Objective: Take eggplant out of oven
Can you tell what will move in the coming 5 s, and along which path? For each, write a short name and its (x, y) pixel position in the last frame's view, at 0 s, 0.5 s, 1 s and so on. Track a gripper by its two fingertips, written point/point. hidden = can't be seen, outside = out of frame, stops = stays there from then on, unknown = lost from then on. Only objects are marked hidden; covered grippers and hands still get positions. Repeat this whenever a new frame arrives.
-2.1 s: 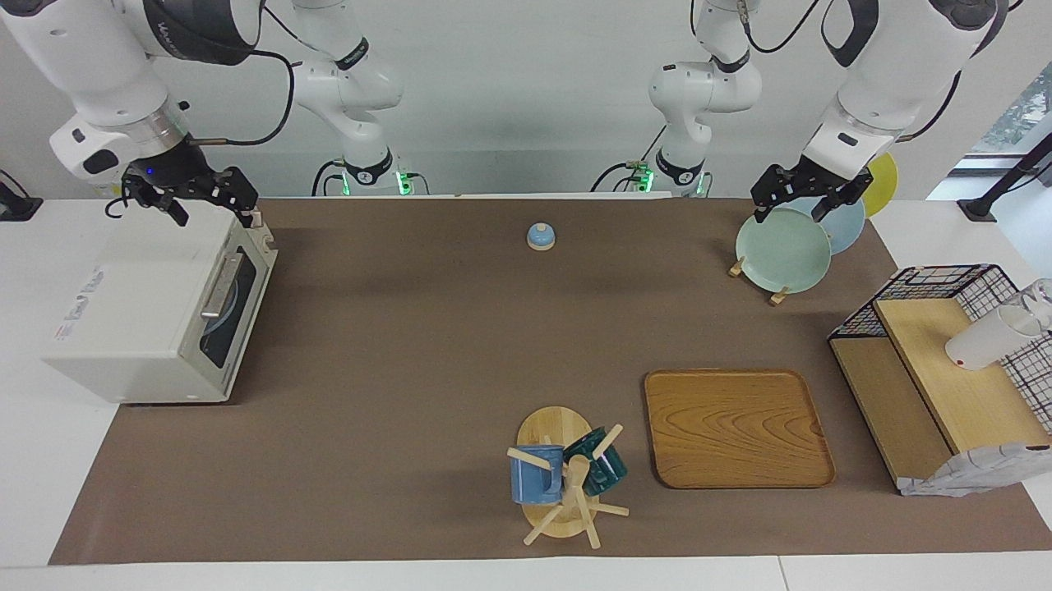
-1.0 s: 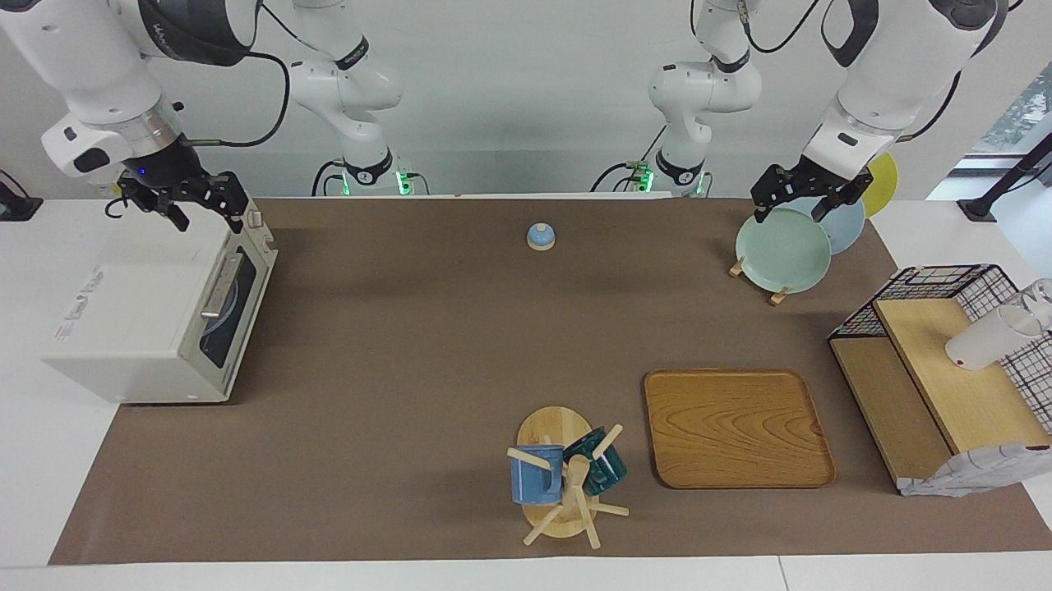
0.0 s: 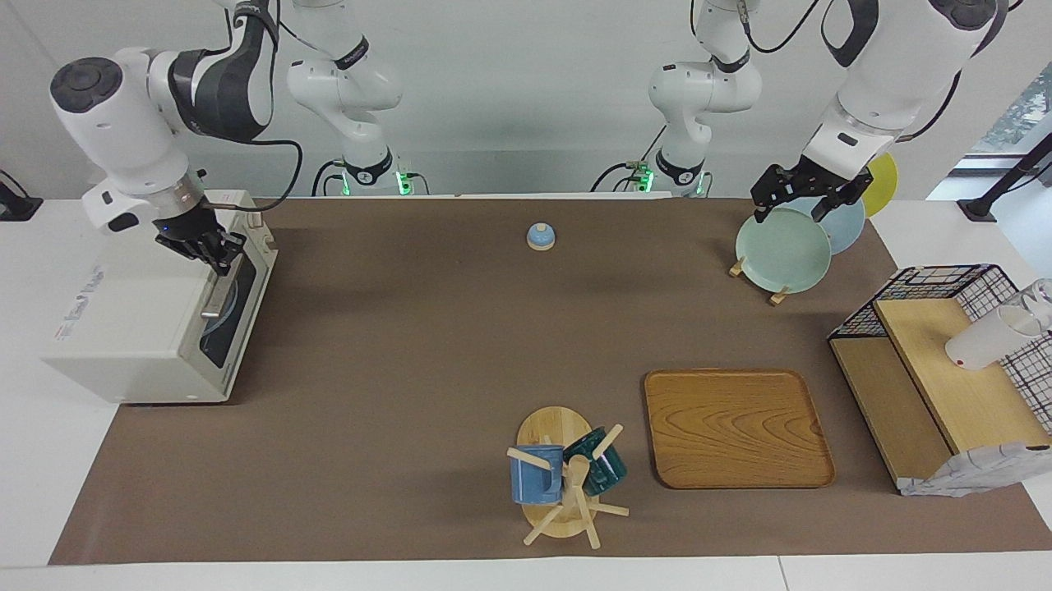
toaster oven door: (232, 309) (232, 309) (240, 312) (267, 319) (285, 331) stops
light blue plate: (215, 307) (215, 307) (215, 307) (215, 307) (218, 307) (225, 308) (232, 308) (236, 309) (239, 310) (274, 312) (347, 302)
dark purple eggplant: hidden hidden hidden (217, 302) (230, 302) (235, 304) (239, 305) (243, 306) (247, 307) (279, 306) (353, 296)
robot's right gripper: (223, 271)/(224, 271) (227, 285)/(228, 285) (250, 291)/(251, 291) (306, 316)/(306, 316) (330, 342)/(330, 342) (348, 346)/(349, 346) (291, 307)/(319, 312) (271, 304)/(301, 310) (282, 306)/(283, 306) (319, 299)/(320, 299) (397, 292)/(398, 292)

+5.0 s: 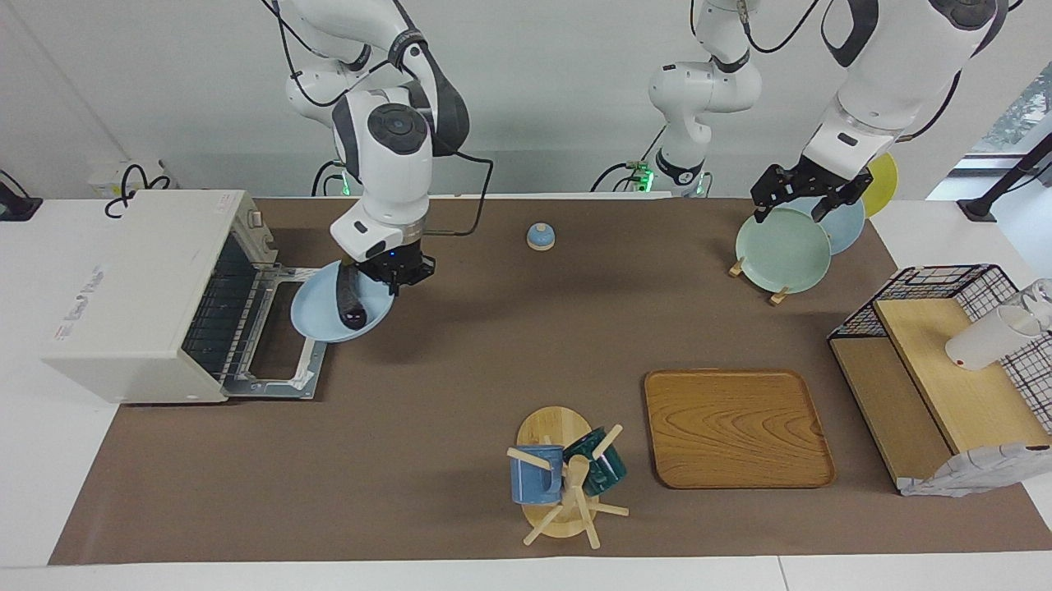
toaster oven door: (288, 332) (288, 332) (288, 332) (288, 332) (288, 332) (288, 332) (288, 332) (288, 332) (286, 331) (274, 325) (236, 310)
light blue plate: (342, 302) (442, 311) (516, 323) (541, 326) stops
dark purple eggplant: (348, 295) (446, 305) (516, 318) (543, 324) (548, 332) (547, 332) (549, 332) (549, 332) (549, 332) (554, 334) (606, 347)
robot's left gripper: (762, 218)/(816, 216) (762, 217)/(816, 216) (770, 218)/(822, 215) (777, 216)/(829, 212) (779, 217)/(831, 213) (699, 251)/(747, 245) (560, 305)/(605, 300) (524, 329)/(565, 322) (519, 327)/(555, 323) (532, 328)/(543, 327) (591, 332)/(603, 330)
robot's right gripper: (393, 293)/(394, 293) (495, 309)/(496, 309) (569, 319)/(570, 319) (584, 325)/(586, 325) (550, 320)/(565, 322) (424, 320)/(427, 321) (360, 336)/(360, 336) (347, 338)/(347, 338) (331, 339)/(333, 339) (312, 320)/(315, 321) (230, 281)/(240, 281)

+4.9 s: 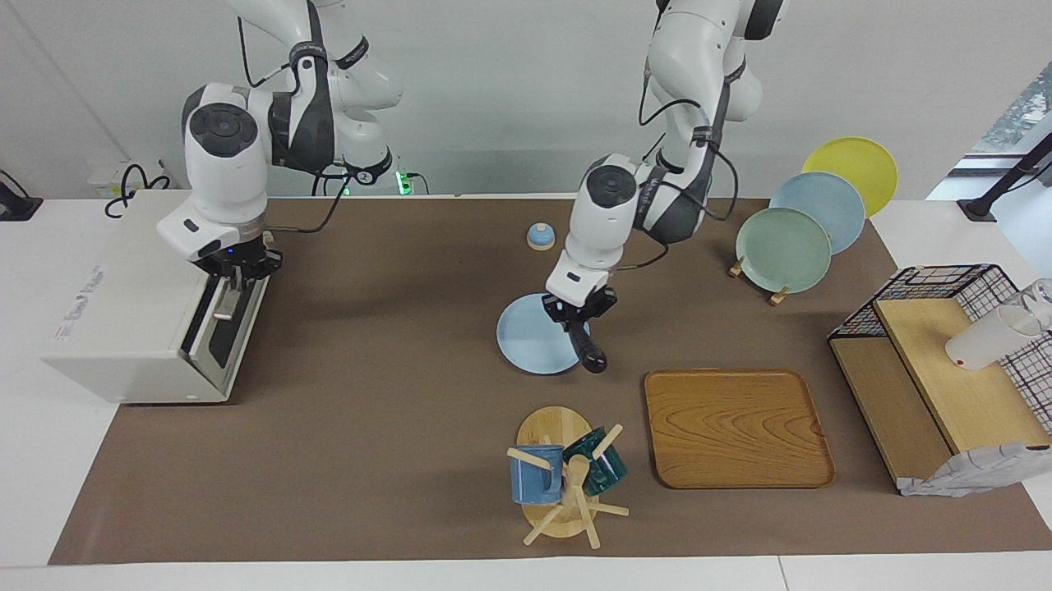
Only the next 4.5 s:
dark purple eggplant: (584, 341) (706, 372) (747, 400) (747, 426) (742, 433) stops
robot's left gripper: (566, 331)/(578, 329) (700, 355)/(713, 353) (737, 401)/(749, 399) (729, 419)/(741, 417) (719, 417)/(754, 412) (768, 344)/(816, 337) (776, 254)/(827, 247) (754, 235)/(802, 230) stops
robot's right gripper: (235, 286)/(244, 286) (218, 230)/(246, 232) (193, 219)/(252, 222) (184, 222)/(245, 226) stops

